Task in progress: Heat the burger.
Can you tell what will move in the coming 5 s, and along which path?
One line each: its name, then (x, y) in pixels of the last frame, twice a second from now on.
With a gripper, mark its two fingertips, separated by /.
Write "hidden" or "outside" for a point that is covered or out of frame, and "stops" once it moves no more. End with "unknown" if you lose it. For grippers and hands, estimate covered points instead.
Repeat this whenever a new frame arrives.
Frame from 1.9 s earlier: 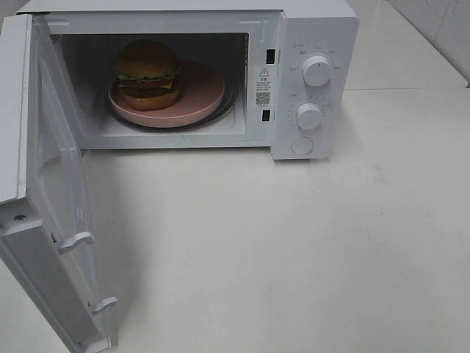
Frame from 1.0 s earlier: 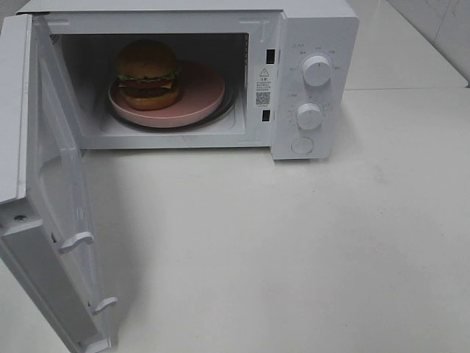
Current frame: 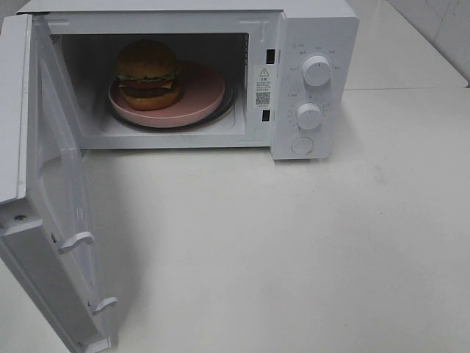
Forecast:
white microwave door: (50, 185) (50, 185) (50, 185) (50, 185) (50, 185) (65, 179) (106, 156) (149, 122) (156, 97) (156, 93) (156, 92)
left gripper: outside outside outside outside outside outside (26, 122)/(77, 129) (90, 112)/(147, 120) (141, 83)/(194, 88) (173, 69)/(222, 71) (197, 70)/(246, 70)

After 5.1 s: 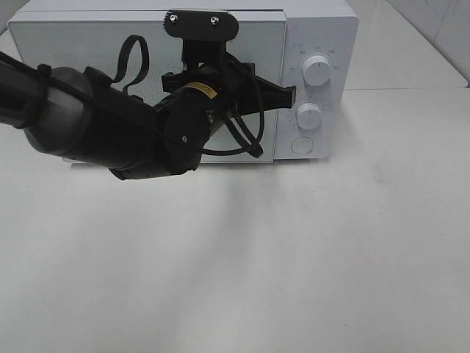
left gripper: (201, 70)/(251, 70) (196, 81)/(245, 84) (222, 78)/(269, 85) (246, 123)/(307, 161) (155, 121)/(222, 156) (26, 124)/(65, 151) outside outside outside outside outside

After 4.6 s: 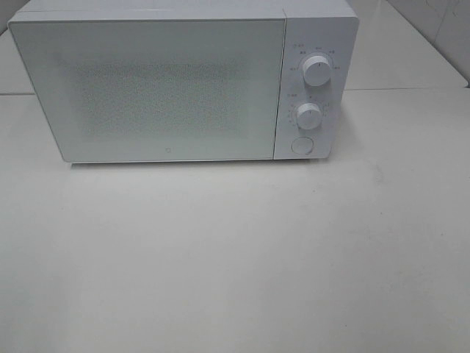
right gripper: outside outside outside outside outside outside outside outside outside (352, 126)/(413, 126) (322, 120)/(382, 122)

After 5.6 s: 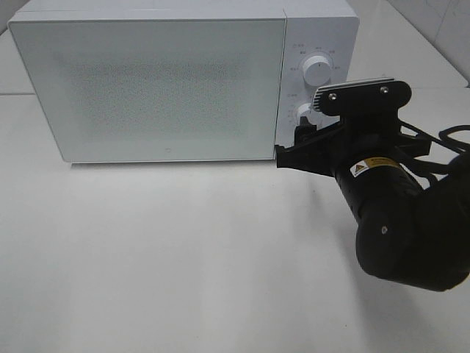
right gripper: (303, 121)/(360, 122) (296, 112)/(348, 114) (290, 112)/(340, 114) (283, 112)/(332, 114) (291, 113)/(326, 115) (295, 114)/(322, 117) (297, 111)/(321, 120) (300, 107)/(318, 125) (303, 106)/(314, 127) (307, 104)/(311, 128) (305, 101)/(303, 132)

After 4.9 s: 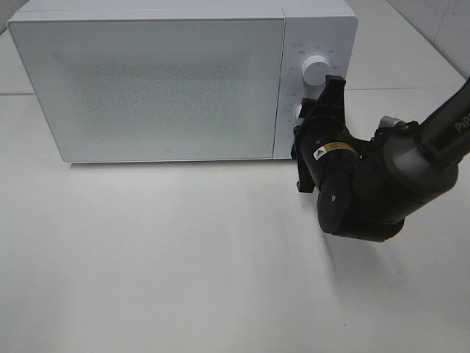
right gripper: (309, 103)/(308, 129) (286, 95)/(285, 141) (273, 95)/(284, 148) (258, 107)/(291, 150) (243, 161)/(261, 141) (276, 190)/(290, 152) (336, 220)/(364, 170) outside outside outside outside

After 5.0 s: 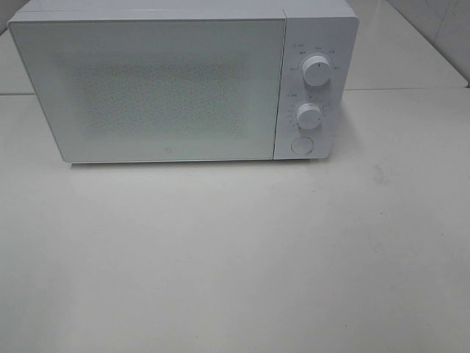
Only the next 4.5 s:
right gripper: outside outside outside outside (459, 107)/(469, 88) (430, 105)/(448, 82) (393, 103)/(420, 75) (376, 107)/(426, 107) (335, 129)/(393, 131) (326, 134)/(385, 139)

